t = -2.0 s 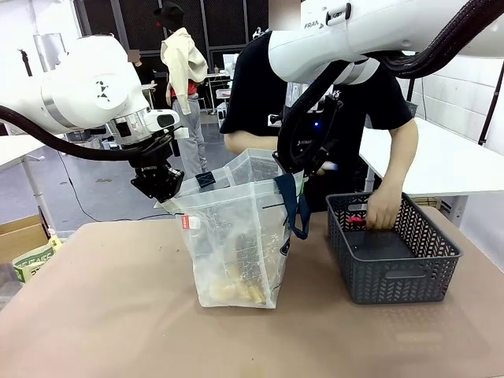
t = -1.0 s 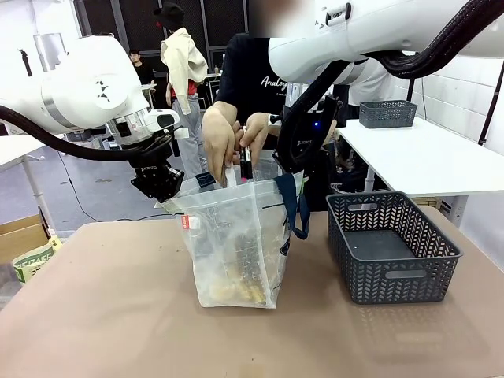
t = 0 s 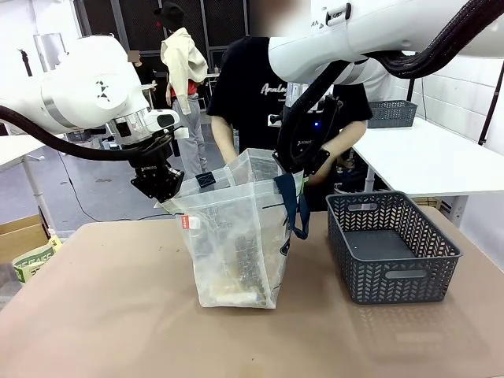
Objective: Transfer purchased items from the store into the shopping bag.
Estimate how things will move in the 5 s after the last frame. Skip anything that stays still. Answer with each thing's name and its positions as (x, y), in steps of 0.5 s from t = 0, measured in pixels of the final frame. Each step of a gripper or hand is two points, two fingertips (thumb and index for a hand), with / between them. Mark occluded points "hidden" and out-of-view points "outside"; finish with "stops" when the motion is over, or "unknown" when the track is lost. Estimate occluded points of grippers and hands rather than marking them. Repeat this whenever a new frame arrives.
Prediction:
dark gray plastic basket: (391, 248) (391, 248) (391, 248) (391, 248) (391, 248) (390, 243) (385, 216) (392, 175) (415, 140) (432, 140) (449, 140)
hand on the left: outside outside outside outside outside outside outside outside (376, 120)/(380, 143) (400, 126)/(409, 144) (425, 131)/(438, 145)
hand on the right: (304, 175)/(306, 185) (319, 184)/(323, 194) (334, 193)/(340, 202) (346, 200)/(355, 209) (356, 196)/(358, 208) (360, 190)/(361, 203) (356, 172)/(363, 183) (359, 142)/(364, 152) (366, 118)/(365, 126) (388, 123)/(387, 132) (409, 128)/(410, 137)
robot's left gripper: (173, 212)/(172, 212) (173, 212)/(172, 212) (173, 212)/(172, 212) (173, 212)/(172, 212) (173, 212)/(172, 212) (173, 212)/(172, 212) (173, 212)/(172, 212) (173, 212)/(172, 212) (173, 212)/(172, 212) (177, 209)/(177, 209) (185, 203)/(185, 203)
robot's right gripper: (297, 193)/(297, 193) (297, 193)/(297, 193) (297, 193)/(297, 193) (297, 193)/(297, 193) (297, 193)/(297, 193) (297, 193)/(297, 193) (297, 193)/(297, 193) (297, 193)/(297, 193) (297, 193)/(297, 193) (289, 192)/(289, 192) (284, 194)/(283, 194)

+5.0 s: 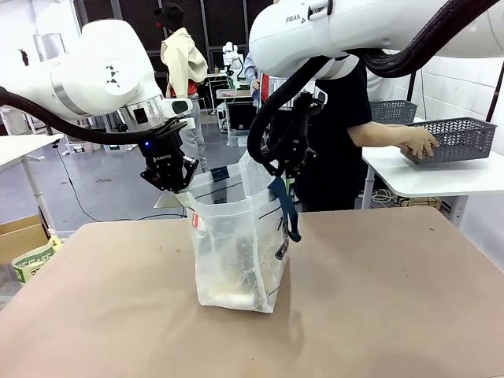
translucent shopping bag with blue handles: (240, 234) (242, 235) (243, 237) (244, 238) (249, 240) (252, 242) (253, 244) stops
dark gray plastic basket: (388, 113) (388, 113) (388, 113) (388, 113) (388, 113) (388, 113) (388, 113) (388, 113) (388, 114) (391, 119) (407, 129)
hand on the left: (425, 131)/(438, 145) (429, 133)/(440, 146) (432, 134)/(442, 147) (436, 136)/(443, 148) (367, 187)/(363, 195) (342, 208)/(335, 217) (346, 208)/(340, 216) (351, 207)/(345, 216) (349, 207)/(343, 215) (343, 207)/(337, 214) (341, 206)/(335, 212)
second person's hand: outside outside outside outside outside outside outside outside outside (381, 110)/(381, 118) (396, 120)/(396, 129)
robot's left gripper: (185, 203)/(185, 203) (201, 195)/(200, 195) (202, 195)/(201, 195) (213, 195)/(212, 195) (224, 198)/(223, 198) (230, 198)/(229, 198) (230, 200)/(230, 200) (244, 198)/(243, 198) (248, 194)/(245, 195) (265, 179)/(245, 188) (274, 173)/(239, 189)
robot's right gripper: (284, 194)/(283, 194) (278, 193)/(278, 193) (278, 193)/(277, 193) (275, 193)/(274, 193) (270, 191)/(269, 191) (264, 189)/(264, 189) (264, 189)/(264, 189) (261, 190)/(260, 190) stops

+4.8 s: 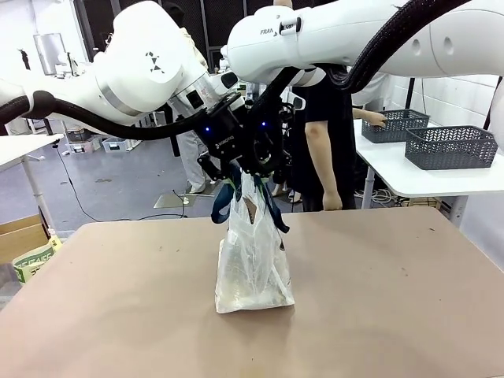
dark gray plastic basket: (395, 126) (419, 132) stops
hand on the left: (341, 206)/(335, 213) (341, 206)/(334, 212) (339, 206)/(333, 212) (338, 206)/(332, 212) (340, 207)/(334, 213) (343, 207)/(337, 214) (346, 207)/(340, 215) (349, 207)/(344, 216) (352, 208)/(346, 216) stops
second person's hand: (385, 117)/(384, 126) (407, 123)/(408, 132) (410, 123)/(410, 133) (413, 124)/(412, 133) outside outside outside outside outside outside outside
robot's left gripper: (272, 175)/(242, 189) (275, 177)/(240, 193) (272, 190)/(236, 203) (265, 199)/(233, 206) (258, 204)/(243, 207) (252, 205)/(250, 206) stops
robot's right gripper: (259, 192)/(258, 192) (258, 194)/(257, 194) (258, 194)/(257, 194) (258, 194)/(257, 194) (258, 194)/(258, 194) (258, 194)/(258, 194) (255, 191)/(254, 191) (270, 178)/(251, 173) (309, 164)/(272, 155) (359, 161)/(320, 158) (376, 156)/(347, 165)

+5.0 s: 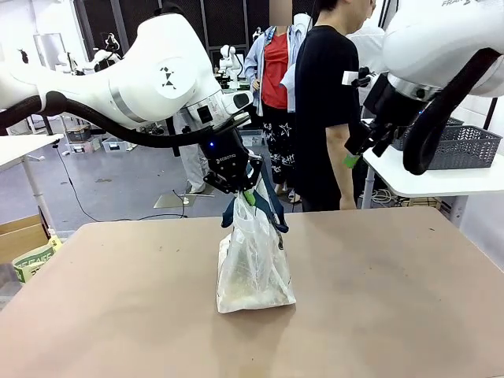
translucent shopping bag with blue handles: (255, 248) (255, 248) (255, 248) (249, 246) (237, 239) (211, 233) (157, 228) (128, 230) (105, 225) (100, 230) (97, 233)
hand on the left: (355, 209)/(350, 217) (358, 207)/(353, 216) (362, 206)/(357, 213) (362, 206)/(356, 213) (361, 206)/(356, 213) (361, 206)/(356, 213) (361, 206)/(356, 213) (365, 207)/(359, 216) stops
robot's left gripper: (252, 205)/(251, 205) (252, 205)/(251, 205) (252, 205)/(251, 205) (249, 205)/(248, 205) (228, 203)/(226, 203) (204, 186)/(203, 186) (151, 172)/(149, 172) (114, 186)/(112, 186) (90, 189)/(89, 188) (79, 193)/(78, 193) (80, 198)/(79, 198)
robot's right gripper: (376, 156)/(347, 165) (365, 142)/(344, 145) stops

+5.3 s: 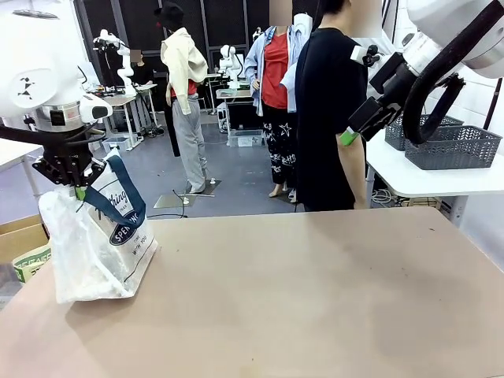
robot's left gripper: (80, 198)/(78, 198) (80, 198)/(78, 198) (80, 198)/(78, 198) (88, 199)/(71, 197) (97, 192)/(60, 189) (97, 181)/(53, 178) (94, 167)/(49, 166) (92, 165)/(49, 164) (93, 165)/(50, 164) (117, 141)/(82, 141) (147, 130)/(130, 130)

